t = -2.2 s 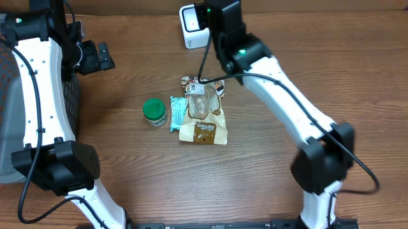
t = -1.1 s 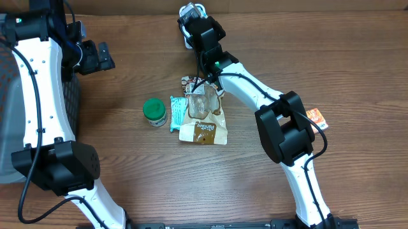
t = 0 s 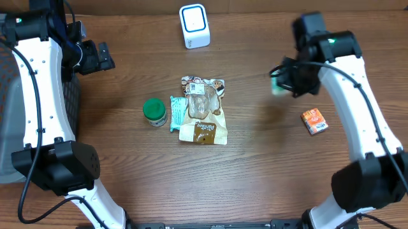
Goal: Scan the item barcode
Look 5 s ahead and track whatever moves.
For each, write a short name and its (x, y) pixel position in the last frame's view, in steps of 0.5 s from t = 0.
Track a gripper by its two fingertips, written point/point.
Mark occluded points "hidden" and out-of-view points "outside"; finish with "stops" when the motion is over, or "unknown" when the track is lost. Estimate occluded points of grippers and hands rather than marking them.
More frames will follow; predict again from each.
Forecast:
small teal tissue pack: (279, 85) (291, 96) (304, 107) (314, 116) (313, 117) hidden hidden hidden hidden (316, 114) (316, 114)
beige and brown snack pouch: (203, 111) (203, 111) (203, 111) (203, 111) (203, 111) (203, 111) (193, 110) (186, 106) (184, 105) (181, 106) (190, 101)
long turquoise packet: (180, 114) (180, 114) (180, 114) (180, 114) (180, 114) (180, 114) (176, 113) (173, 114) (172, 115) (171, 116) hidden
robot's right gripper: (290, 89)/(290, 89) (314, 115)/(319, 119) (310, 109)/(327, 122) (255, 87)/(273, 94) (235, 100)/(250, 106) (222, 109)/(235, 112) (197, 113)/(209, 116) (189, 109)/(201, 112) (183, 107)/(195, 109) (183, 113)/(184, 113) (194, 107)/(194, 107)

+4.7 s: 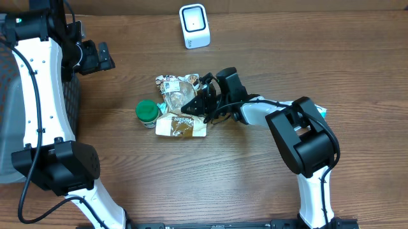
beige and brown snack pouch: (180, 106) (197, 97) (191, 106) (186, 114) (199, 109) (202, 105) (203, 94) (205, 82) (209, 60) (213, 35) (215, 11)
long turquoise packet: (171, 116) hidden hidden hidden (192, 121) stops
robot's right gripper: (183, 111)/(184, 111) (202, 103)/(202, 103) (201, 109)/(202, 109) (189, 123)/(189, 123) (204, 111)/(209, 112) (206, 112)/(206, 112) (212, 97)/(212, 97) (213, 85)/(213, 85) (218, 75)/(218, 75) (228, 17)/(228, 17) outside

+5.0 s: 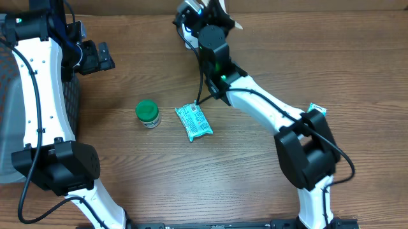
beige and brown snack pouch: (215, 11) (208, 18) (203, 24) (211, 23) (222, 31) (253, 67) (306, 86) (313, 97) stops
robot's right gripper: outside (208, 24)/(208, 24) (210, 27)/(210, 27) (216, 19)/(216, 19) (214, 43)/(214, 43) (267, 65)/(267, 65) (324, 84)/(324, 84) (320, 83)/(333, 99) (328, 84)/(345, 103) (259, 86)/(274, 91) (192, 120)/(195, 120)

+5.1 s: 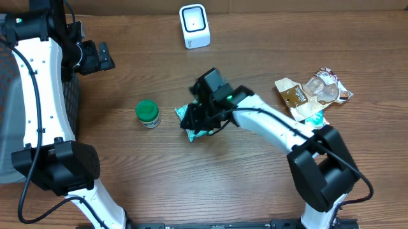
long turquoise packet: (193, 121) (191, 120) (193, 119) (193, 119) (193, 119) (185, 121) (198, 107) (205, 85) (205, 53) (205, 22) (205, 3)
robot's right gripper: (182, 127)/(189, 127) (176, 139)/(189, 139) (192, 135)/(207, 135) (217, 102)/(234, 104) (199, 117)/(213, 117) (192, 123)/(196, 124) (195, 121)/(196, 122) (229, 78)/(229, 78) (238, 81)/(239, 81) (223, 64)/(224, 64) outside

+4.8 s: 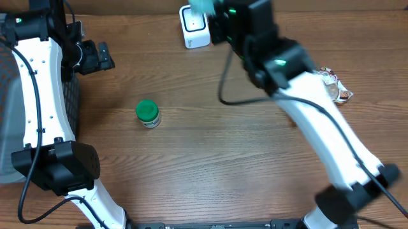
long turquoise packet: (205, 3) hidden (196, 6) (197, 8) (196, 14) (230, 25) (279, 45) (325, 87) (327, 102) (330, 107) hidden
robot's right gripper: outside outside (200, 5)/(200, 4) (202, 5)/(202, 4) (202, 14)/(202, 14) (213, 14)/(214, 14) (309, 50)/(310, 50) (335, 92)/(335, 93) (330, 98)/(340, 110) (297, 88)/(308, 97) (222, 92)/(245, 96)

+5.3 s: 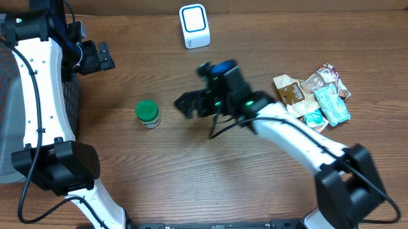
jar with green lid: (148, 114) (148, 114) (147, 113) (147, 112) (146, 111) (181, 101) (197, 102) (187, 111) stops
robot's right gripper: (176, 106)/(200, 99) (141, 128)/(163, 109) (138, 124)/(160, 105) (139, 119)/(156, 105) (139, 117)/(154, 105) (180, 97)/(197, 90) (190, 115)/(206, 100) (186, 130)/(195, 103) (184, 101)/(207, 78) (177, 101)/(204, 84) (171, 102)/(195, 87)

